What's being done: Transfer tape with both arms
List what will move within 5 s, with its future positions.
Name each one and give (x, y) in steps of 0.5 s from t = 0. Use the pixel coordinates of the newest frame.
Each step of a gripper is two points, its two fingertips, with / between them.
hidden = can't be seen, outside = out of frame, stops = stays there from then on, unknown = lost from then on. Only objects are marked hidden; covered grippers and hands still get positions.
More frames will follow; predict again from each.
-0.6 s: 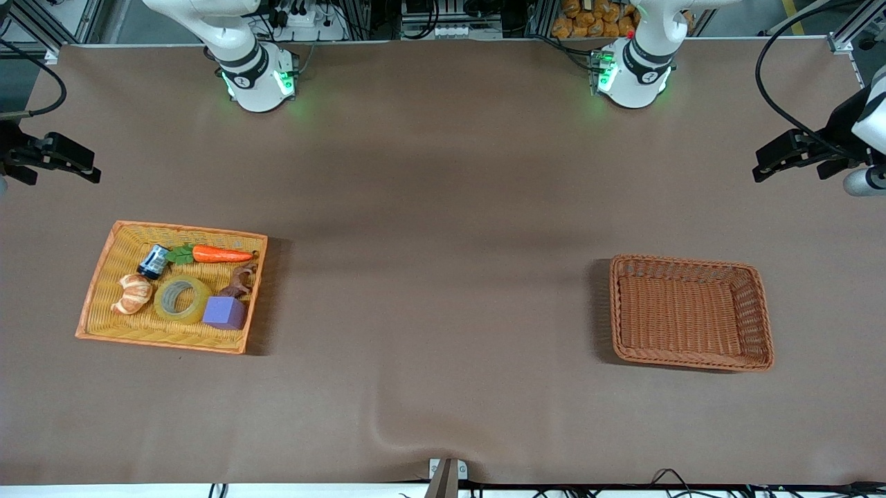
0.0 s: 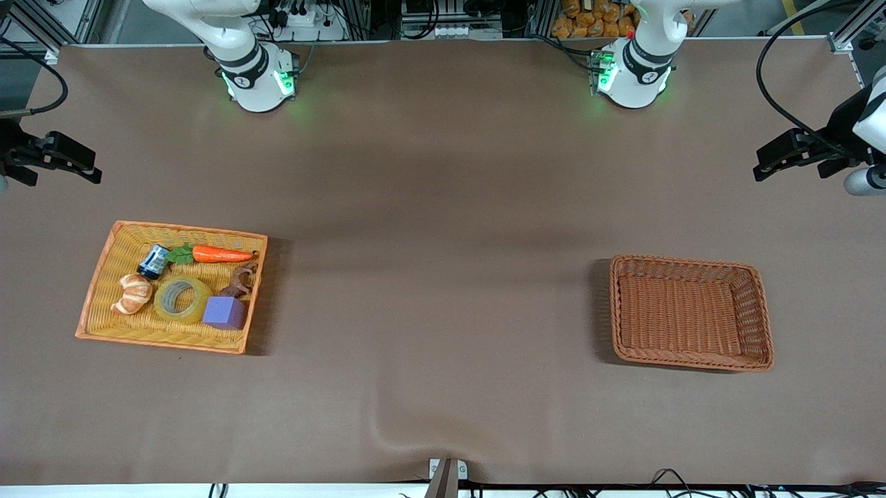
yellow tape roll: (181, 299) (181, 299) (181, 299) (181, 299) (175, 300) (168, 302) (180, 300) (285, 284) (387, 271) (430, 270) (432, 270)
robot's left gripper: (759, 176)/(817, 173) (758, 175)/(817, 172) (761, 171)/(821, 168) (762, 169)/(822, 167) (769, 158)/(831, 157) (761, 153)/(822, 152) (750, 153)/(811, 153) (748, 156)/(808, 156) (751, 158)/(810, 157) (754, 162)/(814, 160) (662, 186)/(716, 187)
robot's right gripper: (37, 180)/(97, 178) (41, 194)/(100, 192) (102, 282)/(148, 278) (128, 310)/(166, 304) (146, 296)/(180, 290) (159, 296)/(168, 295) (120, 303)/(129, 301) (220, 297)/(229, 295) (363, 268)/(372, 268) (403, 259)/(419, 262) (297, 284)/(339, 286)

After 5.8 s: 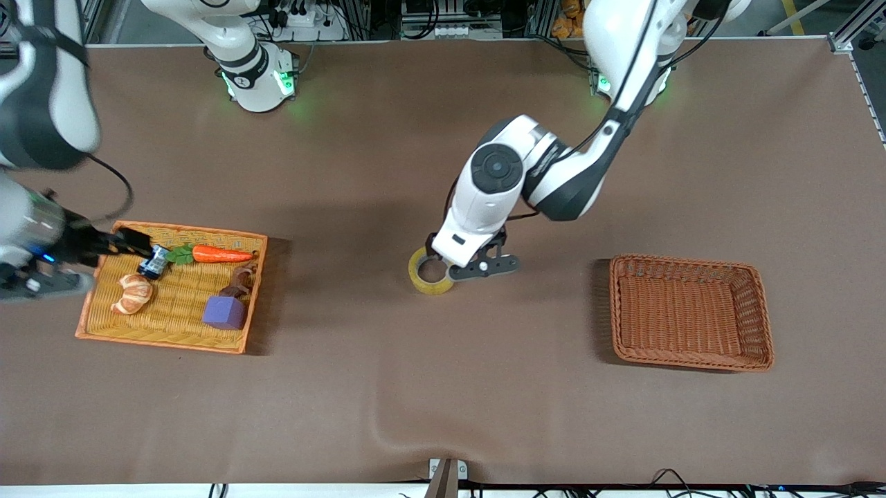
yellow tape roll: (432, 270) (434, 271) (436, 273) (459, 278) (546, 295) (633, 311) (659, 305) (682, 299) stops
robot's left gripper: (439, 256)/(479, 250) (427, 267)/(463, 259) (442, 270)/(466, 265) (457, 281)/(466, 280) (544, 313)/(554, 310) (650, 309)/(660, 306) (697, 302)/(709, 301) (733, 313)/(780, 307) (773, 257)/(832, 250) (771, 221)/(831, 217) (761, 208)/(819, 206)
robot's right gripper: (96, 260)/(147, 253) (26, 206)/(84, 203) (23, 176)/(80, 178) stops

